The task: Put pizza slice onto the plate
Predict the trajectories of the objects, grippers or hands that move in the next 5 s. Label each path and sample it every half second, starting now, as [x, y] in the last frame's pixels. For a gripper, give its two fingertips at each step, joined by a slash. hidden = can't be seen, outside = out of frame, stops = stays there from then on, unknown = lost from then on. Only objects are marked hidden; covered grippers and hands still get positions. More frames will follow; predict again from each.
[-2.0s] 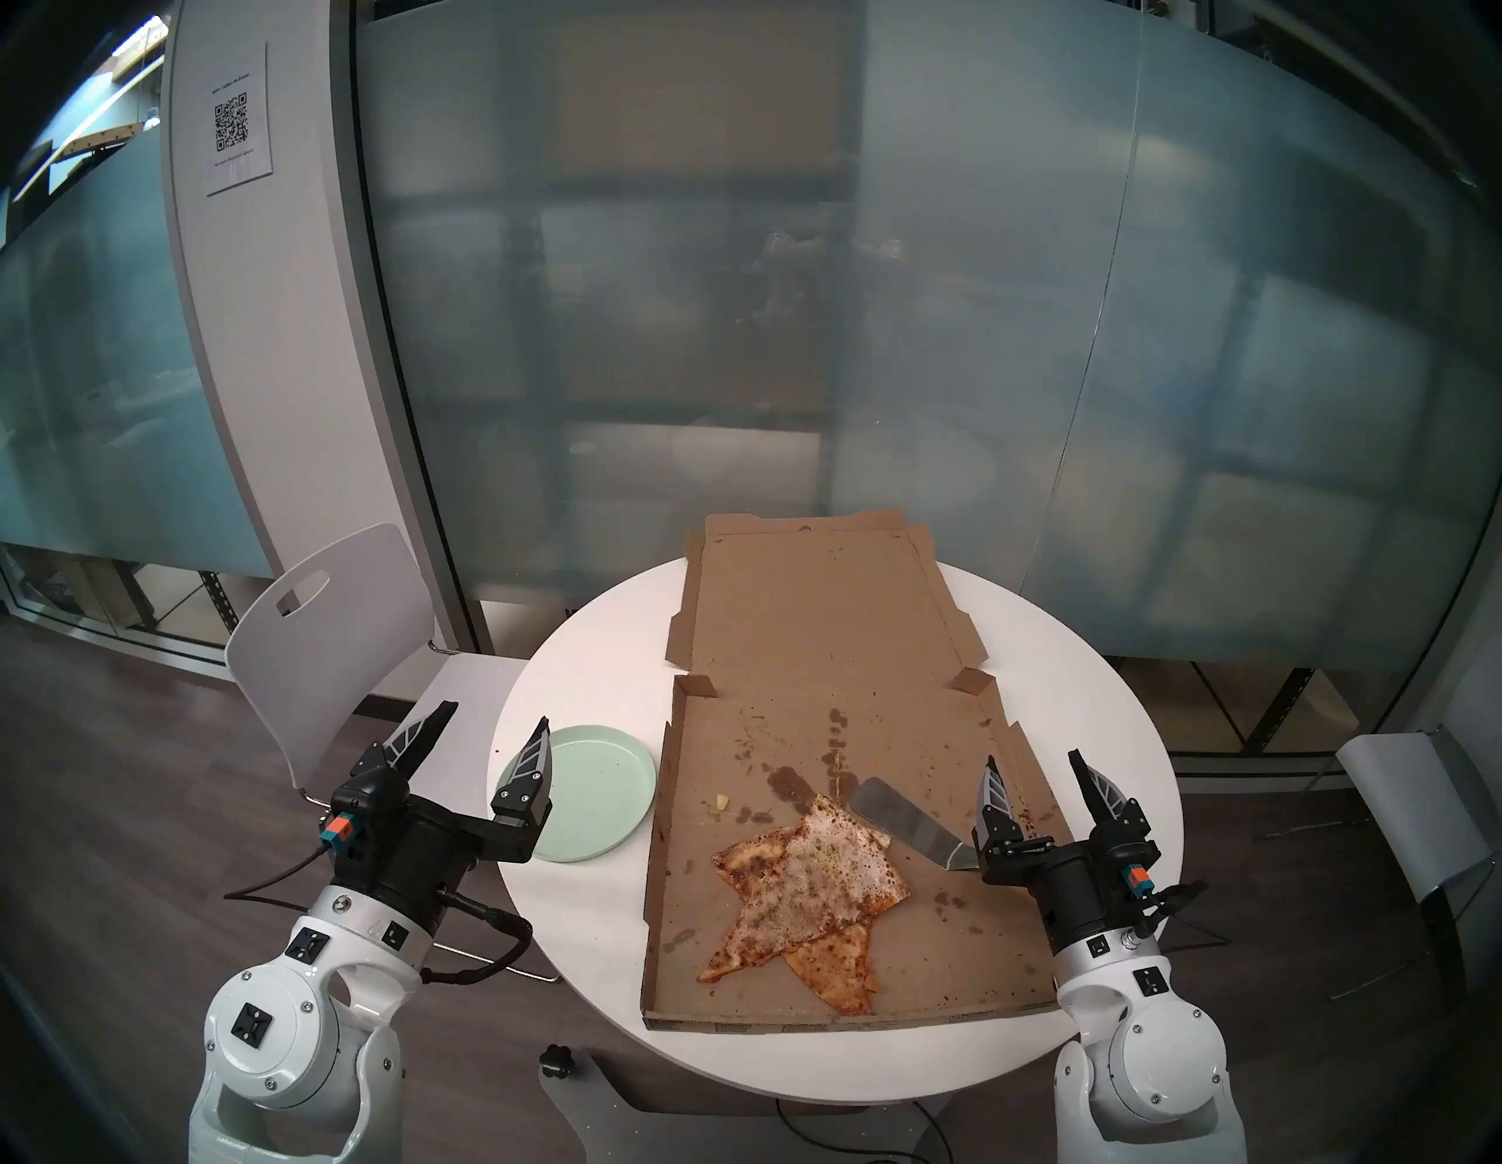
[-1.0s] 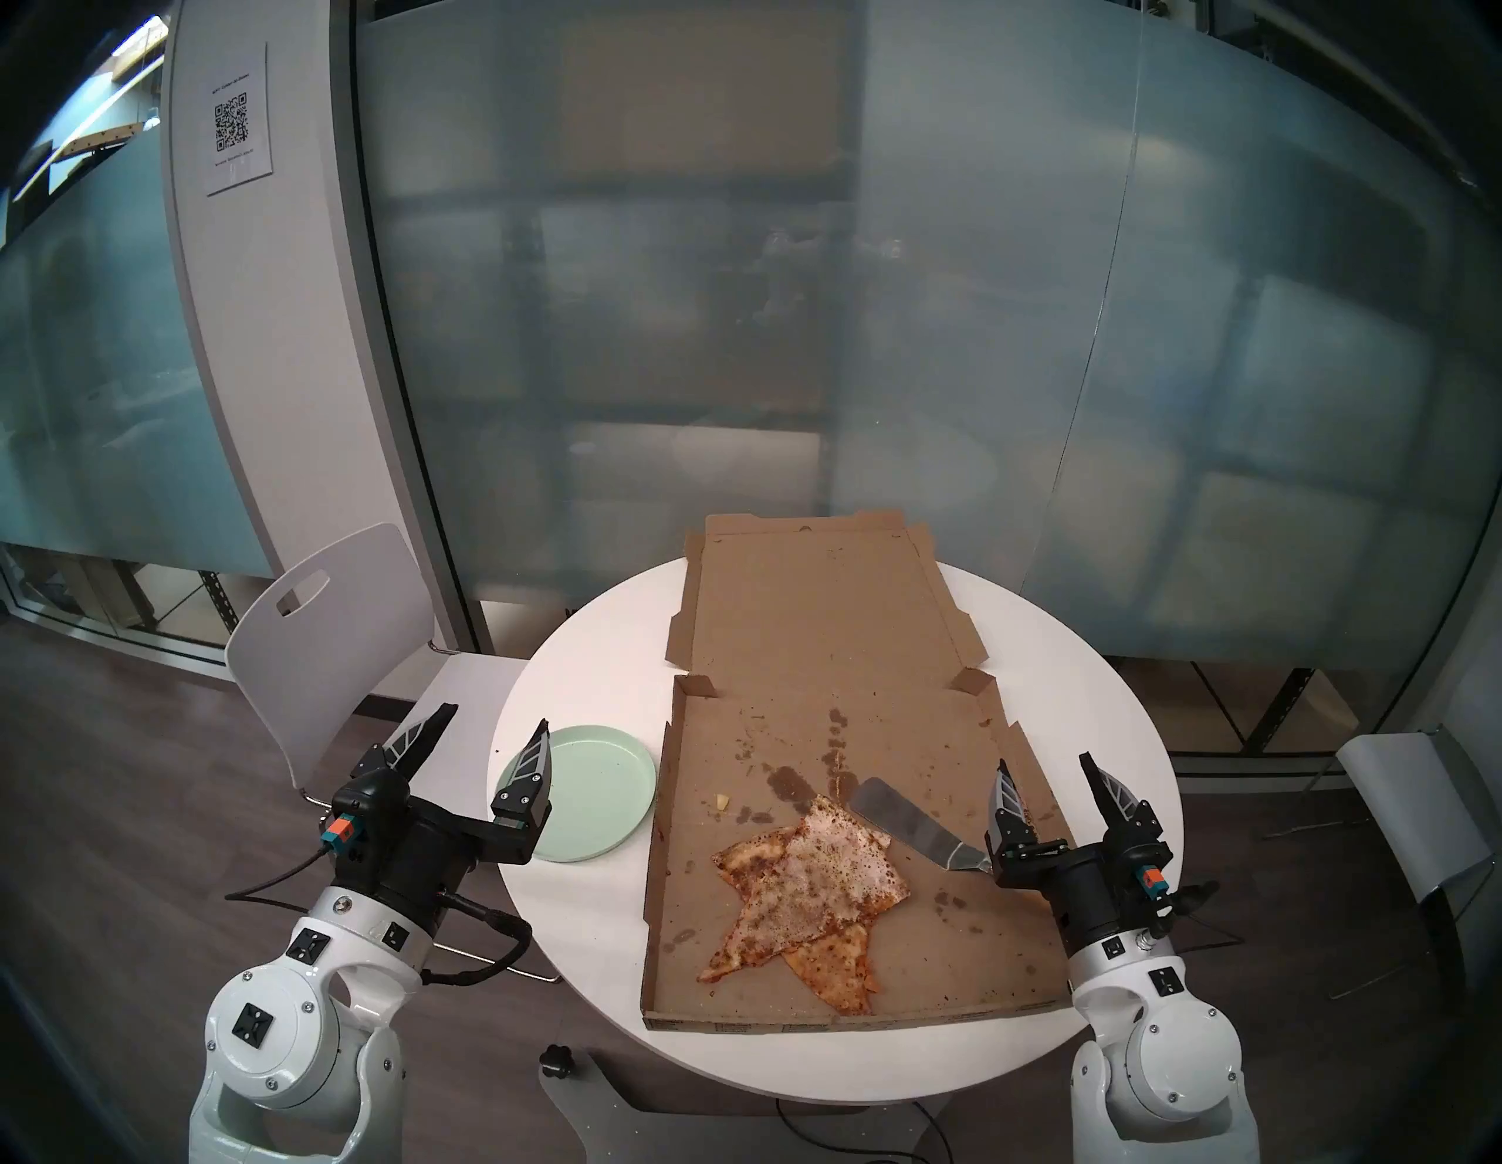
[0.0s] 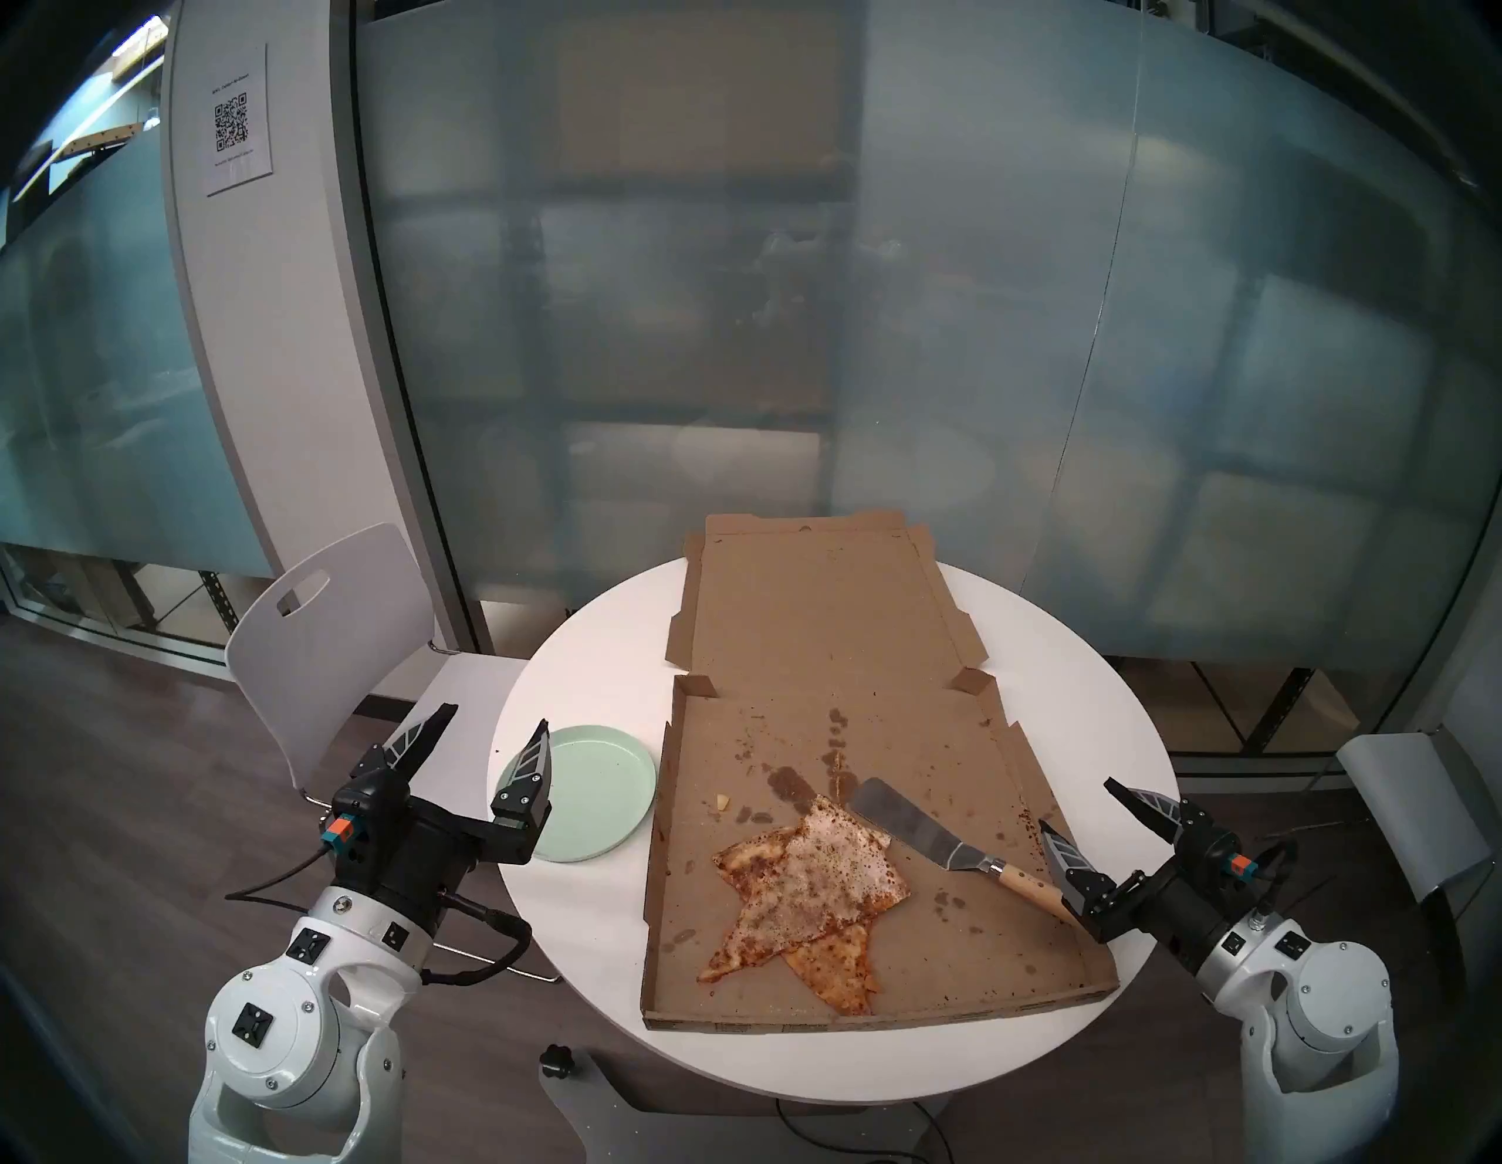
wooden-handled metal spatula: [972, 857] [972, 857] [972, 857] [972, 857] [972, 857] [972, 857] [972, 857] [972, 857] [984, 842] [988, 837] [1000, 837]
robot's right gripper: [1106, 788]/[1041, 822] [1086, 833]/[1037, 875] [1060, 871]/[1031, 900] [1059, 861]/[1020, 906] [1040, 865]/[1009, 906] [1033, 858]/[1005, 901] [1029, 857]/[1006, 896] [1033, 852]/[1005, 898] [1030, 865]/[1015, 890] [1029, 864]/[1020, 879] [1049, 868]/[1043, 880]

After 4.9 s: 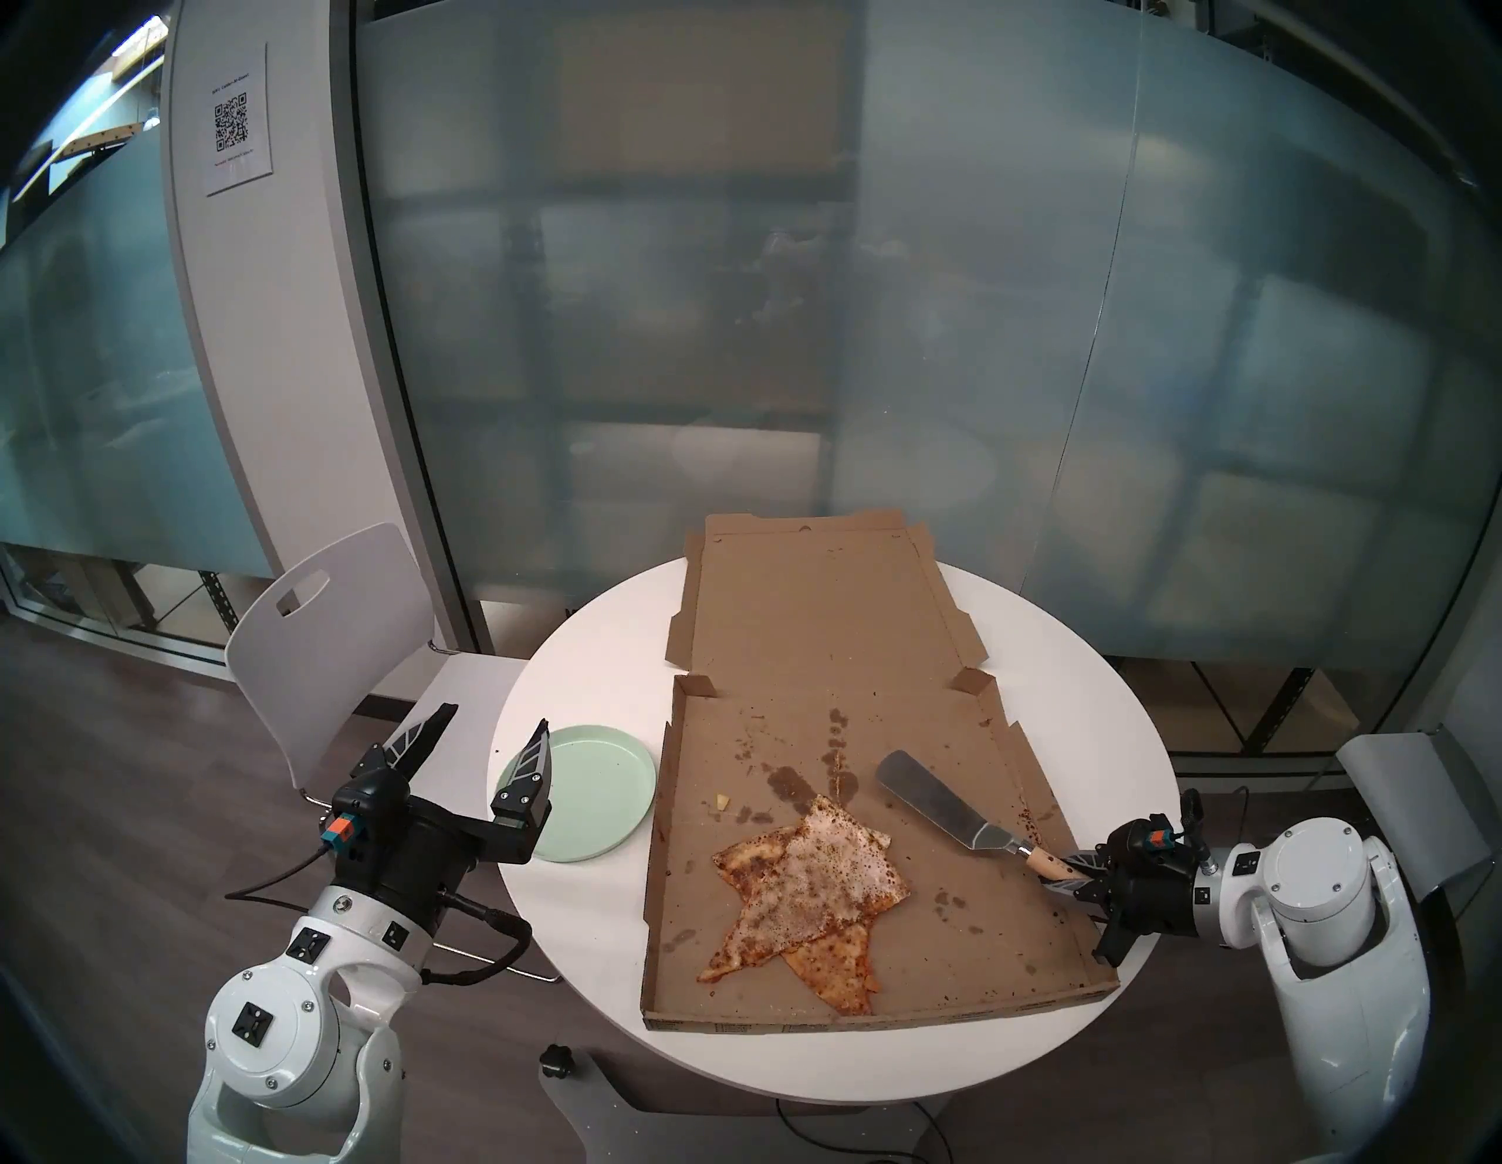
wooden-handled metal spatula: [997, 835] [1009, 843] [1018, 849] [1023, 855] [1027, 860] [1019, 874] [1007, 889] [995, 894] [981, 892] [983, 897] [965, 917]
pale cheese pizza slice: [812, 889] [812, 889] [812, 889] [812, 889] [812, 889] [812, 889] [812, 889] [810, 889] [796, 903] [793, 908] [795, 925]
robot's left gripper: [455, 708]/[543, 721] [483, 758]/[561, 781] [535, 823]/[599, 865] [604, 878]/[622, 897] [630, 900]/[637, 910] [639, 905]/[646, 914] [641, 907]/[647, 915] stops
robot's right gripper: [1045, 865]/[1038, 878] [1062, 878]/[1056, 890] [1073, 880]/[1068, 892] [1083, 887]/[1077, 899] [1084, 895]/[1078, 908] [1075, 907]/[1070, 920] [1065, 914]/[1061, 927] [1050, 914]/[1046, 927] [1039, 905]/[1036, 920] [1045, 908]/[1042, 922] [1025, 922]/[1024, 937]

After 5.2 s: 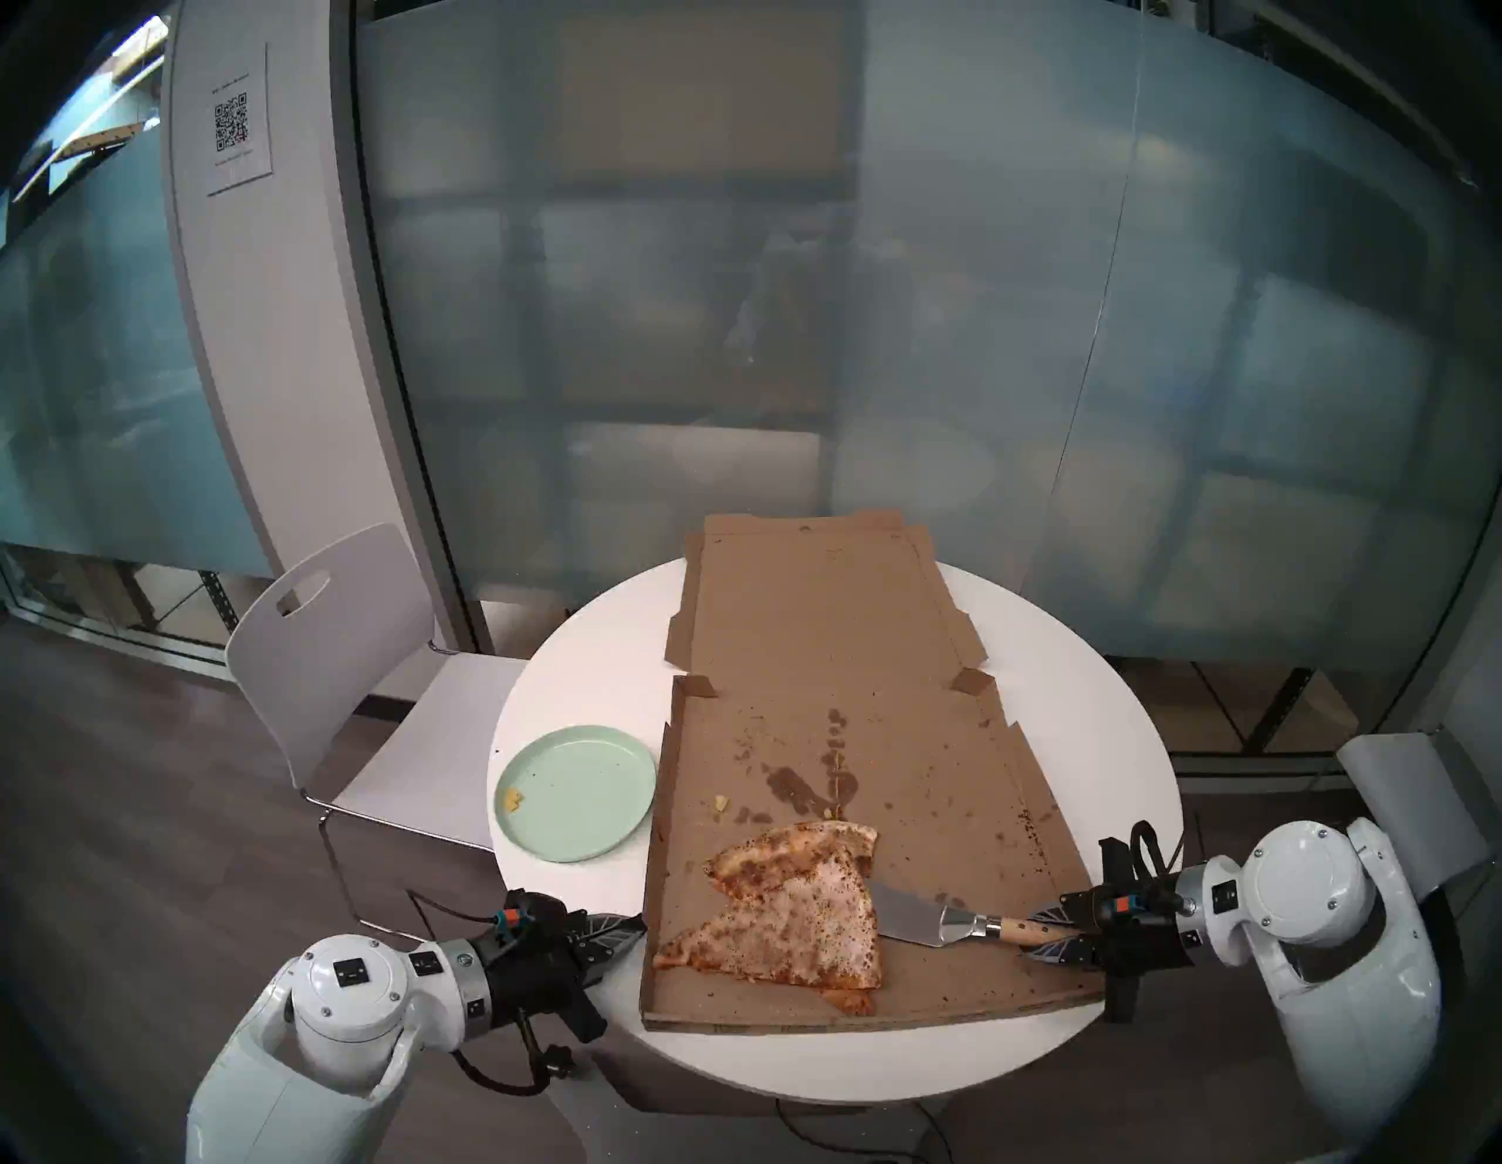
wooden-handled metal spatula: [958, 925] [939, 932] [915, 935] [904, 941] [896, 948] [908, 942] [916, 955] [913, 981] [897, 979] [871, 993] [837, 1005]
pale cheese pizza slice: [796, 932] [793, 946] [776, 958] [765, 971] [760, 986] [760, 988] [758, 1007] [753, 1040] [758, 1035] [746, 1040] [732, 1048]
darker cheese pizza slice: [805, 901] [805, 901] [796, 905] [793, 916] [793, 928] [793, 929] [792, 945] [791, 972] [798, 974] [789, 979] [777, 993]
cardboard pizza box: [850, 791] [850, 791] [844, 794] [844, 802] [847, 813] [847, 814] [848, 827] [850, 847] [857, 847] [857, 854] [857, 866]
robot's right gripper: [1020, 925]/[1019, 940] [1001, 921]/[1002, 937] [973, 921]/[976, 936] [965, 922]/[969, 938] [956, 923]/[961, 939] [970, 910]/[976, 925] [982, 920]/[989, 936] [972, 948]/[980, 963] [956, 945]/[962, 961] [928, 964]/[935, 980] [896, 974]/[902, 990]

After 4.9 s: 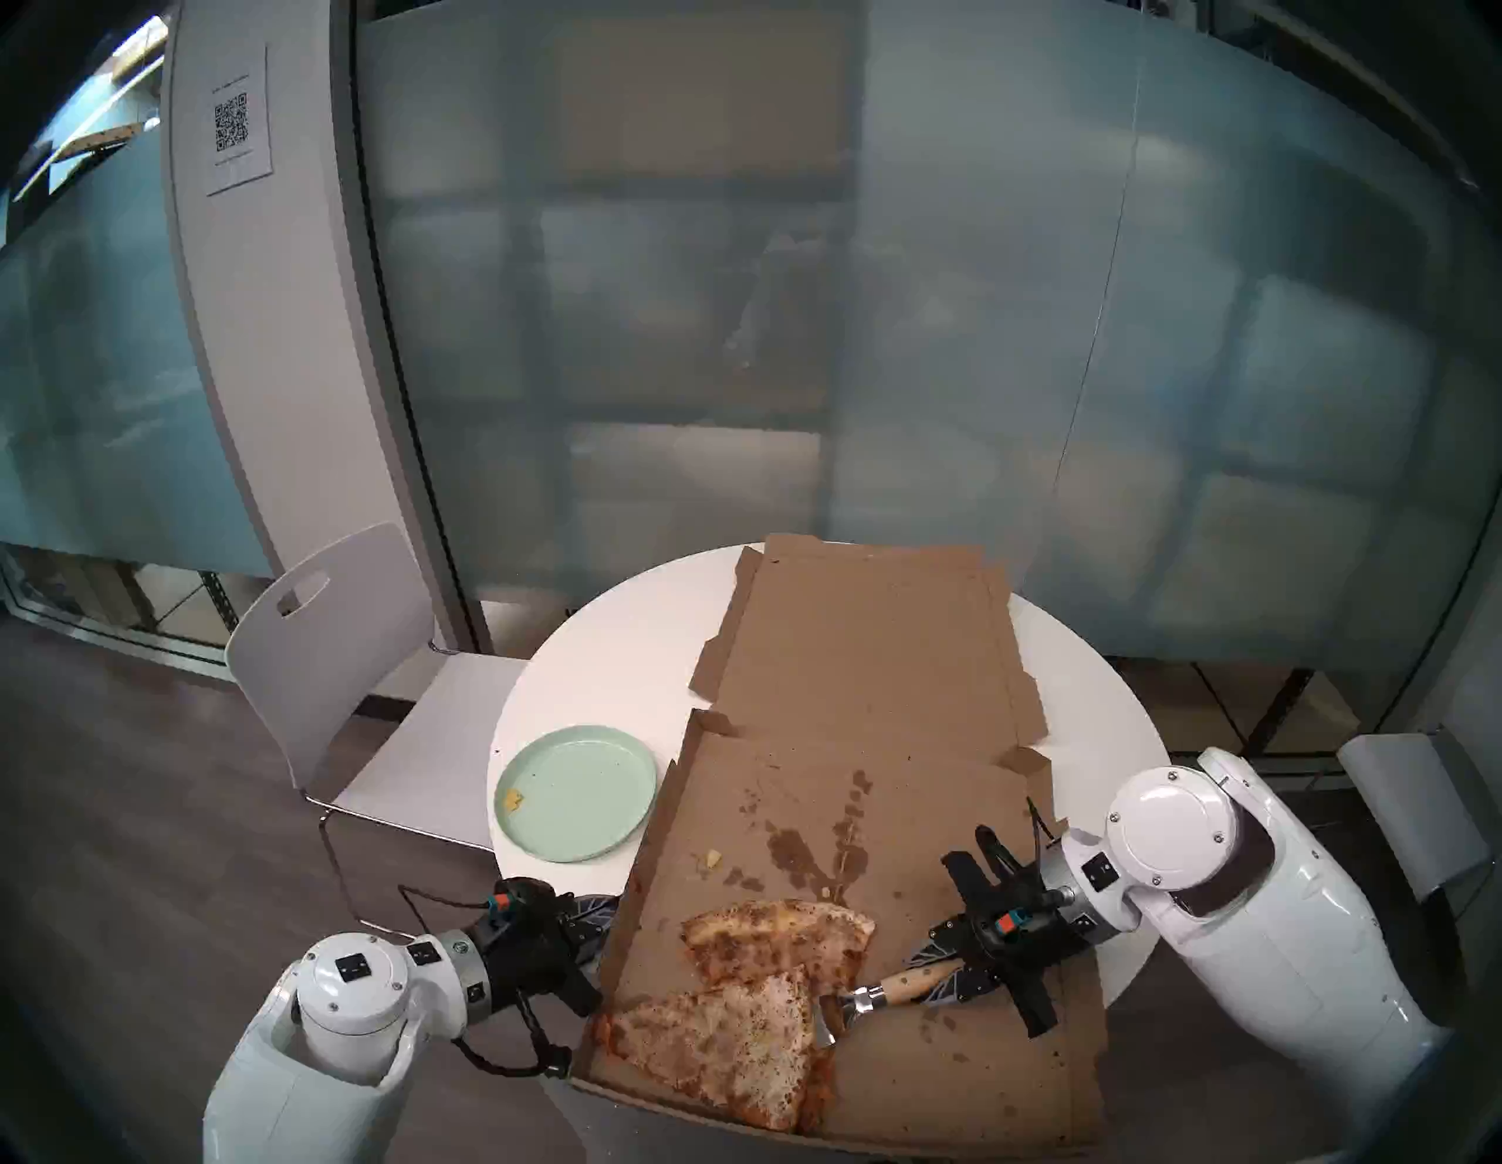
wooden-handled metal spatula: [840, 1007] [824, 1000] [831, 990] [838, 967] [840, 939] [791, 893] [742, 848] [692, 803] [674, 781] [655, 760] [663, 762]
pale cheese pizza slice: [732, 1049] [730, 1042] [737, 1021] [739, 988] [742, 955] [698, 901] [654, 847] [610, 793] [595, 773] [581, 752] [592, 755]
robot's left gripper: [629, 896]/[633, 900] [627, 894]/[632, 899] [591, 872]/[595, 876] [564, 858]/[568, 862] [544, 832]/[549, 836] [506, 808]/[510, 811] [455, 809]/[460, 811] [419, 826]/[424, 828] [407, 839]/[412, 840] [405, 846]/[411, 847] [415, 838]/[421, 840]
robot's right gripper: [902, 974]/[909, 990] [882, 969]/[888, 985] [892, 966]/[897, 982] [900, 949]/[904, 966] [904, 925]/[907, 942] [858, 887]/[860, 904] [798, 849]/[798, 864] [750, 810]/[748, 824] [709, 789]/[706, 801] [700, 762]/[697, 774] [720, 767]/[717, 779]

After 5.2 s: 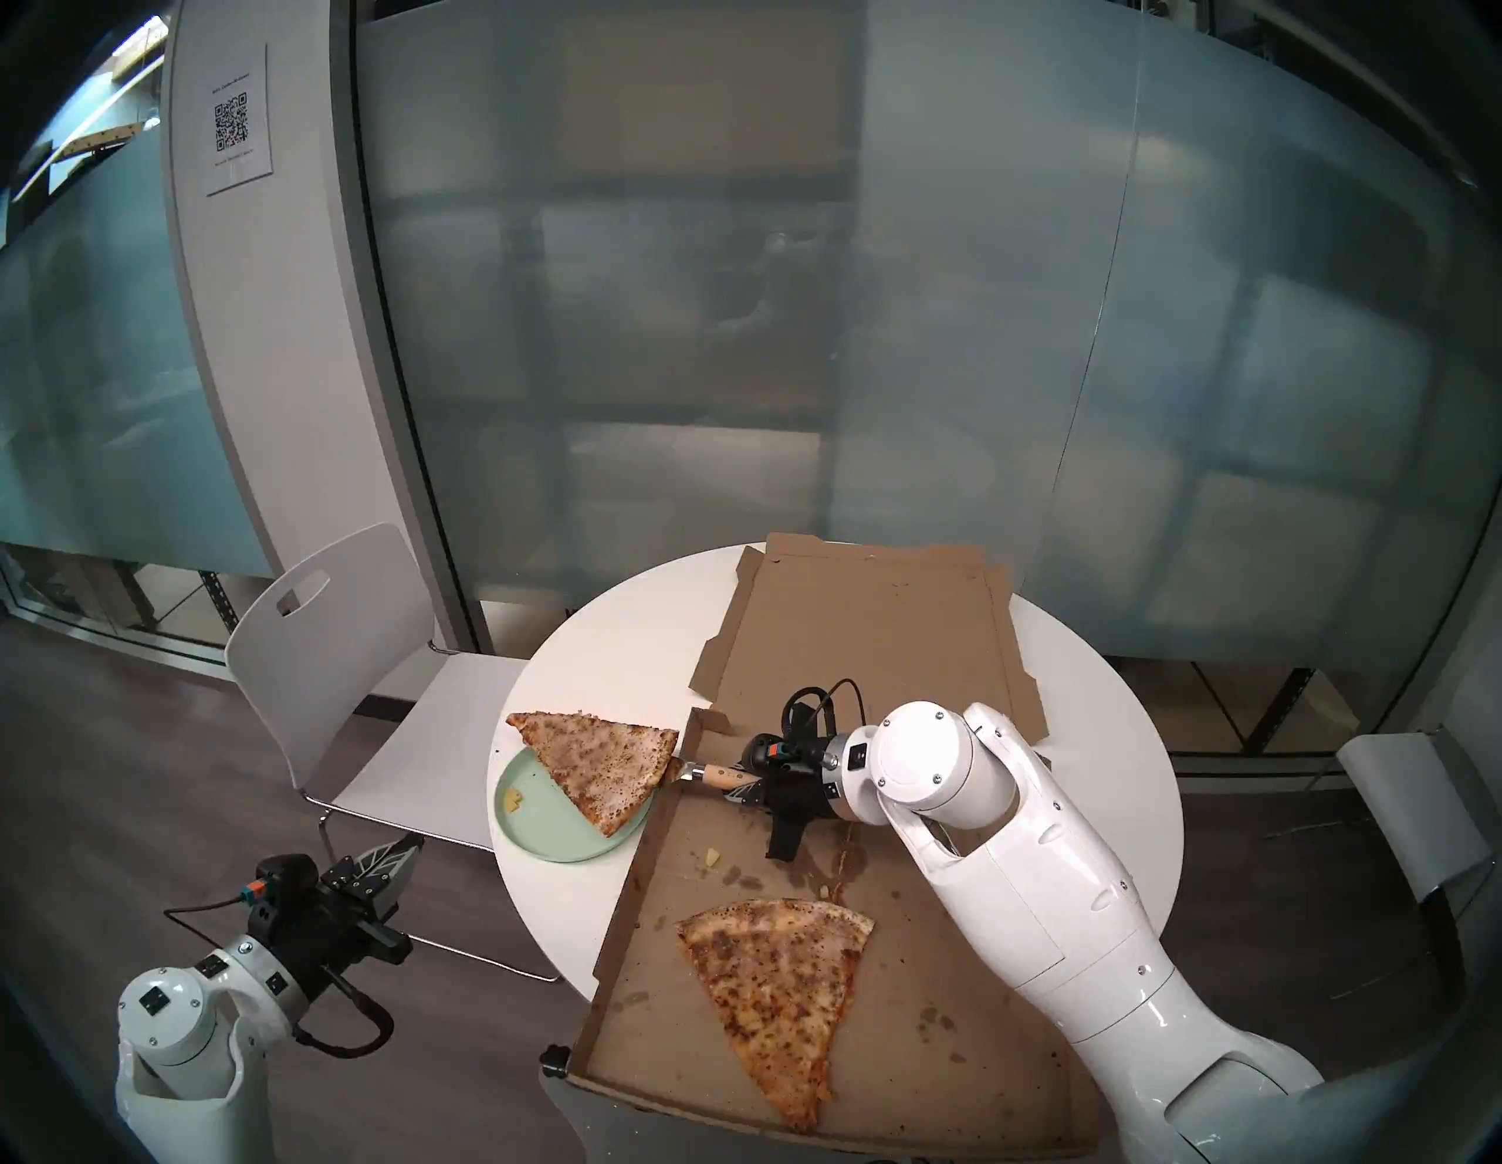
wooden-handled metal spatula: [673, 770] [669, 765] [662, 765] [652, 751] [658, 734] [669, 722] [710, 739] [762, 764] [823, 791] [871, 820] [946, 859]
pale cheese pizza slice: [603, 763] [598, 758] [589, 763] [567, 803] [567, 821] stops
light green plate: [575, 793] [575, 793] [575, 793] [573, 814] [573, 825] stops
robot's left gripper: [416, 837]/[422, 839] [413, 839]/[419, 841] [415, 845]/[420, 847] [415, 846]/[420, 848] [414, 840]/[420, 842] [412, 821]/[417, 823] [417, 804]/[422, 806] [443, 781]/[448, 783] [477, 779]/[483, 781] [512, 774]/[518, 777] [566, 767]/[571, 770]
robot's right gripper: [726, 774]/[724, 786] [723, 770]/[720, 783] [714, 767]/[713, 779] [714, 758]/[712, 770] [720, 738]/[718, 750] [733, 729]/[730, 741] [767, 757]/[763, 769] [833, 777]/[830, 790] [894, 813]/[891, 827] [942, 840]/[938, 854] [1025, 878]/[1021, 892]

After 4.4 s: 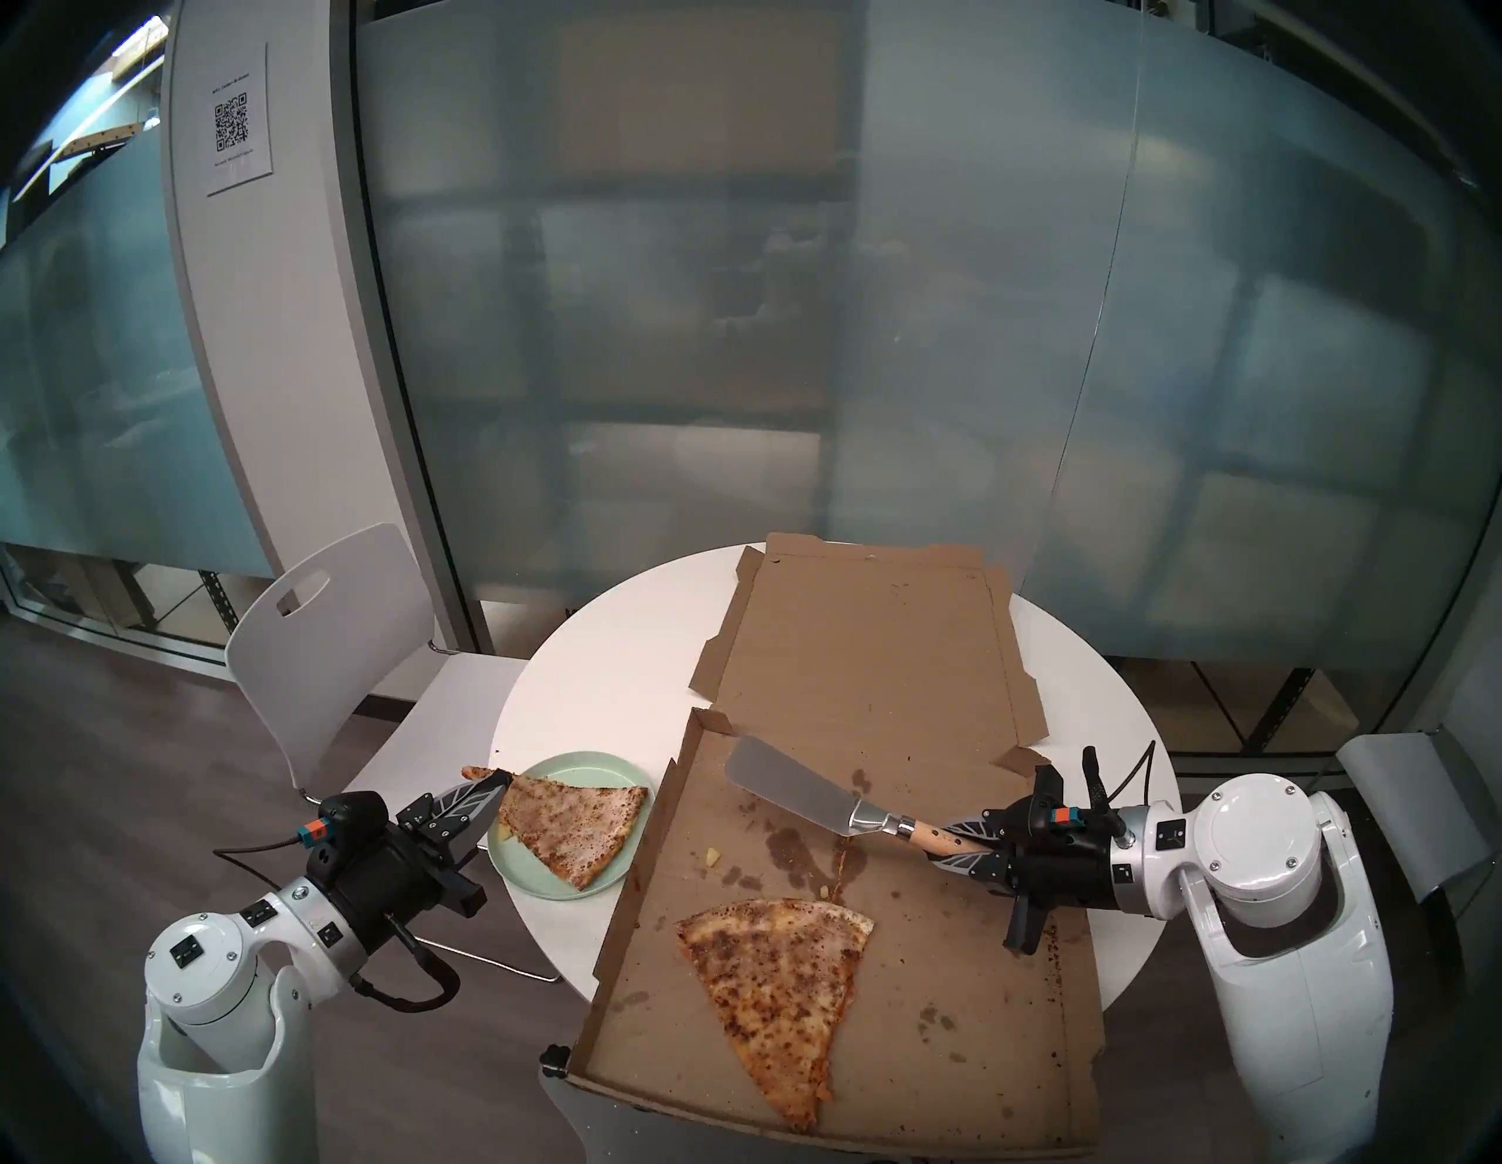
wooden-handled metal spatula: [857, 812] [931, 851] [992, 886] [997, 903] [1002, 920] [1006, 936] stops
robot's left gripper: [503, 775]/[508, 778] [556, 768]/[561, 771] [592, 764]/[597, 767] [609, 757]/[614, 760] [602, 753]/[609, 758] [592, 748]/[618, 764] [588, 745]/[621, 765] [581, 730]/[615, 749] [572, 704]/[621, 728] [577, 689]/[635, 711] [574, 677]/[639, 700]
robot's right gripper: [928, 835]/[925, 849] [1009, 870]/[1006, 884] [1072, 917]/[1068, 930] [1091, 946]/[1086, 960] [1079, 965]/[1074, 978] [1078, 957]/[1070, 978] [1073, 949]/[1062, 977] [1098, 883]/[1065, 957] [1125, 810]/[1075, 870] [1148, 773]/[1089, 813] [1153, 761]/[1090, 791]

